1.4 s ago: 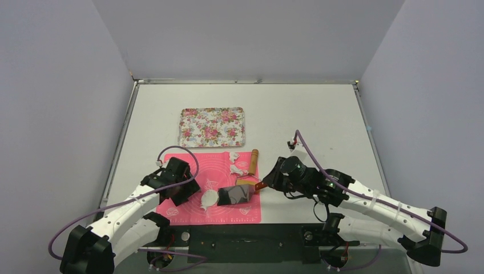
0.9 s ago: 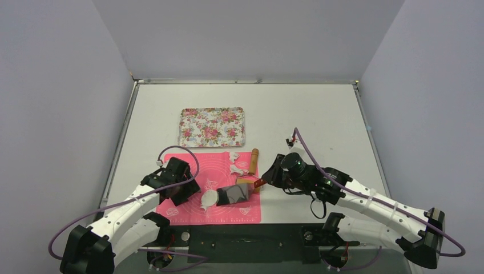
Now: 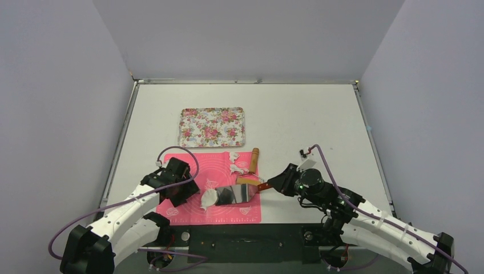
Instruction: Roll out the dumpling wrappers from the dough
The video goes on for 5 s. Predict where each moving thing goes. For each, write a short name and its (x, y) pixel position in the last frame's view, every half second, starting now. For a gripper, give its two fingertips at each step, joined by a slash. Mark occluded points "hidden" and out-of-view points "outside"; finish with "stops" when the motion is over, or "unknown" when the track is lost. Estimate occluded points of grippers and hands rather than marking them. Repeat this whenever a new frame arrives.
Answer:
metal spatula with wooden handle: (241, 192) (239, 192) (237, 192) (236, 193) (234, 191) (233, 189) (243, 144) (238, 132) (238, 123) (240, 117) (258, 117)
flat white dough wrapper: (209, 198) (209, 198) (209, 198) (208, 198) (206, 198) (203, 195) (213, 143) (214, 135) (218, 131) (223, 128) (228, 126)
left gripper: (188, 202)/(197, 192) (187, 203)/(196, 193) (186, 203)/(195, 193) (185, 203)/(194, 193) (185, 198)/(194, 188) (178, 186)/(187, 177) (174, 185)/(180, 176) stops
right gripper: (269, 188)/(267, 182) (266, 187)/(265, 181) (264, 187)/(262, 181) (262, 187)/(261, 181) (260, 185)/(259, 180) (261, 183)/(259, 178) (269, 144)/(268, 138) (259, 127)/(257, 121) (254, 120)/(251, 114) (251, 116)/(248, 110) (267, 119)/(266, 113)

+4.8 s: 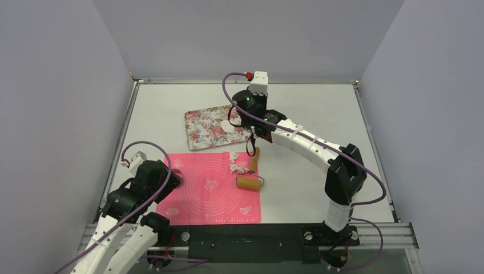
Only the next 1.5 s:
metal spatula with wooden handle: (242, 115) (291, 120) (293, 139) (291, 146)
right gripper: (250, 114)/(247, 108) (301, 128)/(304, 123) (300, 151)/(305, 147) (299, 165)/(305, 161)

